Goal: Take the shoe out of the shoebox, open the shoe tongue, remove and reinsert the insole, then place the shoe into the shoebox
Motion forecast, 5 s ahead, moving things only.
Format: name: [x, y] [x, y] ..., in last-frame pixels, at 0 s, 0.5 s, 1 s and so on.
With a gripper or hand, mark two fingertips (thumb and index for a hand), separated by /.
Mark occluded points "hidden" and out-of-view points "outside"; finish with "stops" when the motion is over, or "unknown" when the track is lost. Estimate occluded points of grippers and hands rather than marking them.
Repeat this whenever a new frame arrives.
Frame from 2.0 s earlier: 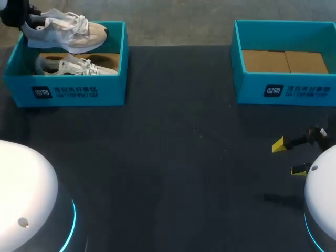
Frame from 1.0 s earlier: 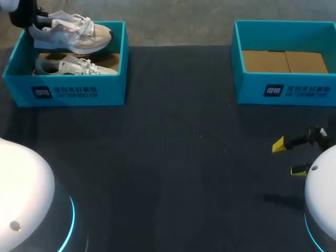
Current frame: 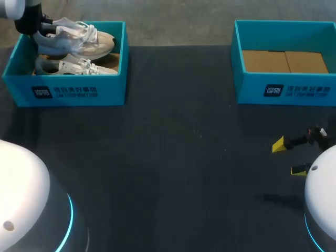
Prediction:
beige and white sneaker: [74, 40] [77, 44] [80, 46] [82, 49] stops
robot's left gripper: [36, 36]/[31, 35] [38, 42]/[34, 41] [44, 42]/[40, 42] [47, 47]/[43, 46] [46, 50]/[42, 50] [53, 49]/[37, 47] [54, 39]/[31, 38] [50, 30]/[26, 31] [46, 29]/[21, 31] [45, 39]/[20, 41] [42, 51]/[17, 52]

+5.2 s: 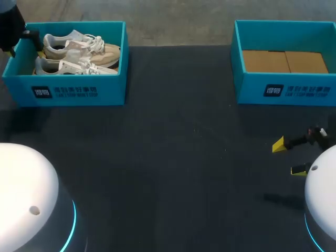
white sneaker with black logo: [76, 72] [76, 72] [76, 72] [76, 72] [76, 72] [77, 72] [79, 72] [80, 71] [73, 72] [68, 68] [66, 59]
human hand: outside outside outside outside outside outside outside outside outside [40, 22]/[33, 25] [59, 22]/[52, 25]
robot's left gripper: [40, 56]/[15, 56] [43, 62]/[19, 61] [48, 67]/[25, 66] [50, 71]/[29, 70] [51, 74]/[32, 73] [52, 76]/[36, 74] [45, 76]/[40, 75] [45, 74]/[40, 73] [36, 76]/[32, 76] [29, 75]/[24, 74] [28, 63]/[23, 62]

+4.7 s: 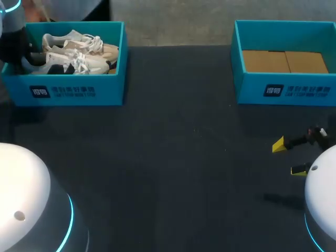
white sneaker with black logo: [66, 65] [66, 55] [64, 43] [65, 36] [71, 37] [82, 51] [97, 73] [103, 86] [123, 112] [145, 140] [161, 149]
human hand: [40, 22]/[33, 25] [74, 22]/[66, 25] outside outside outside outside outside outside outside outside outside
robot's left gripper: [28, 69]/[24, 69] [28, 58]/[23, 57] [22, 45]/[17, 45] [19, 36]/[14, 36] [24, 38]/[18, 37] [33, 53]/[27, 52] [48, 75]/[42, 75] [51, 84]/[45, 83] [65, 108]/[59, 107] [90, 134]/[84, 133] [109, 146]/[103, 145]

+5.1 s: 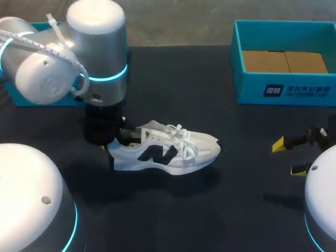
white sneaker with black logo: [163, 150] [178, 165] [185, 167] [189, 169] stops
robot's left gripper: [111, 147]/[106, 146] [128, 160]/[122, 159] [138, 165]/[133, 164] [142, 165]/[136, 164] [154, 163]/[129, 159] [147, 151]/[117, 150] [140, 142]/[109, 149] [137, 136]/[109, 151] [132, 131]/[107, 150] [131, 130]/[106, 150] [105, 138]/[87, 161]

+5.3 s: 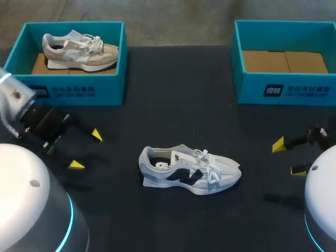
robot's left gripper: [99, 142]/[84, 166] [96, 153]/[85, 177] [95, 156]/[86, 181] [100, 152]/[91, 175] [101, 152]/[92, 174] [106, 149]/[97, 171] [123, 148]/[119, 170] [139, 151]/[135, 174] [153, 154]/[149, 176] [163, 156]/[158, 178] [168, 157]/[163, 179]

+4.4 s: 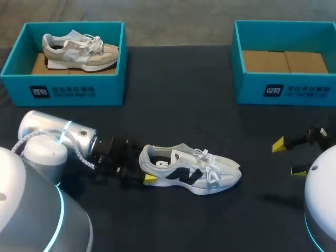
robot's left gripper: [161, 156]/[156, 178] [167, 157]/[162, 179] [169, 159]/[165, 179] stops
robot's right gripper: [274, 151]/[290, 170] [274, 151]/[290, 170] [274, 151]/[290, 170] [274, 151]/[290, 170] [274, 151]/[290, 170] [247, 136]/[273, 151] [214, 126]/[245, 134] [207, 127]/[239, 134] [195, 134]/[227, 137] [175, 140]/[205, 140] [162, 150]/[192, 147]

